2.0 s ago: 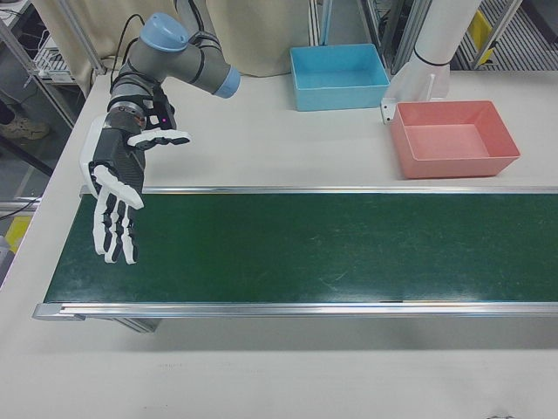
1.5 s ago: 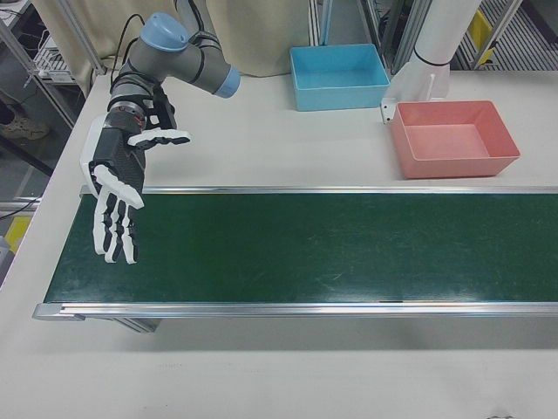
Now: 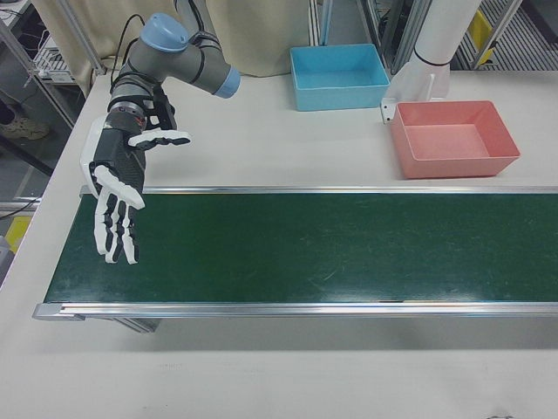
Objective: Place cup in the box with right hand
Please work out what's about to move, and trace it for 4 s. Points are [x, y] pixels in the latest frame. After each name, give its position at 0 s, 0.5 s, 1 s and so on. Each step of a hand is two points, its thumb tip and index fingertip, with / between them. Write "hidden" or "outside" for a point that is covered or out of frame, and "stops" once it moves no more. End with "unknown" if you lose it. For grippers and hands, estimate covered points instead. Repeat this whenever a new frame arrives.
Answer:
robot hand: [190, 140]/[144, 207] [190, 140]/[145, 207] [189, 141]/[145, 206] [189, 140]/[146, 206] [190, 137]/[146, 206] [190, 134]/[146, 205] [190, 133]/[149, 204] [190, 133]/[152, 202] [190, 133]/[154, 201]

